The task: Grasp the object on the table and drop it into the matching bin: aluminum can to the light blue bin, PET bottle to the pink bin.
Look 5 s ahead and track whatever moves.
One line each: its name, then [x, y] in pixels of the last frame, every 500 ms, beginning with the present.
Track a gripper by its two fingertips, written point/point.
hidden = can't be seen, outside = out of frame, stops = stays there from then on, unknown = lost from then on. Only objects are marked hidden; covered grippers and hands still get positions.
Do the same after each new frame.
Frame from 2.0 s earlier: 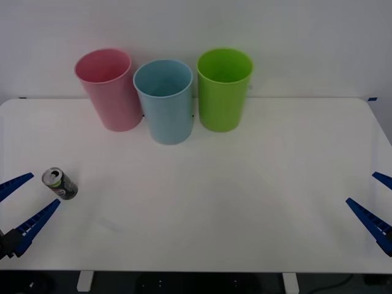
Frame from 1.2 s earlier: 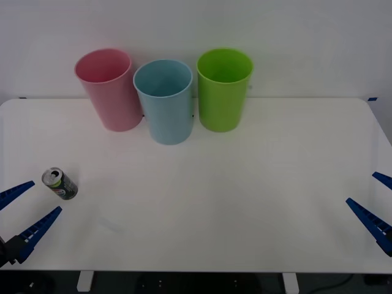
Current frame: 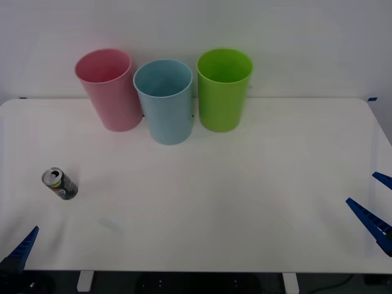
black aluminum soda can: [60, 184] [60, 184] [60, 184] [60, 184] [60, 184] [60, 184] [60, 184] [60, 182] [59, 179] [56, 168] [59, 145]
robot's left gripper: [35, 229]/outside [38, 228]/outside [59, 209]/[23, 205] [73, 195]/[40, 191] [78, 187]/[46, 184] [84, 179]/[52, 176] [79, 179]/[58, 177] [69, 178]/[67, 177] [69, 174]/[66, 174] [67, 162]/[64, 162] [71, 138]/[68, 138]

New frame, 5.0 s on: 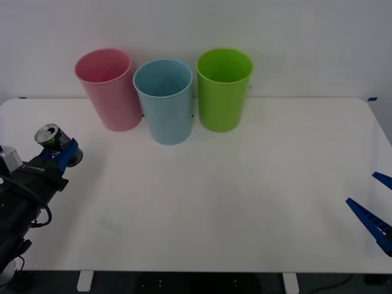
black aluminum soda can: [59, 145] [63, 116] [90, 89] [117, 62] [143, 40] [153, 41] [156, 52] [164, 78] hidden hidden hidden
robot's left gripper: [71, 138]/[68, 138] [76, 107]/[74, 107] [88, 71]/[86, 71] [128, 45]/[125, 45] [154, 36]/[152, 35] [165, 33]/[163, 33] [162, 42]/[160, 42] [166, 43]/[154, 40] [177, 45]/[145, 38] [173, 47]/[142, 41] [143, 66]/[112, 58]

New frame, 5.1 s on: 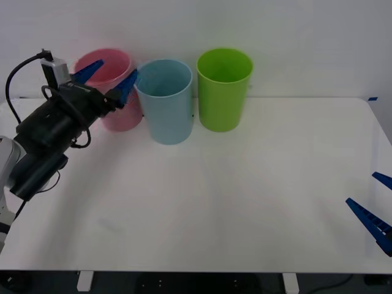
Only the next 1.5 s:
robot's left gripper: [137, 70]/[106, 61] [87, 104]/[55, 90] [45, 150]/[12, 130] [26, 186]/outside

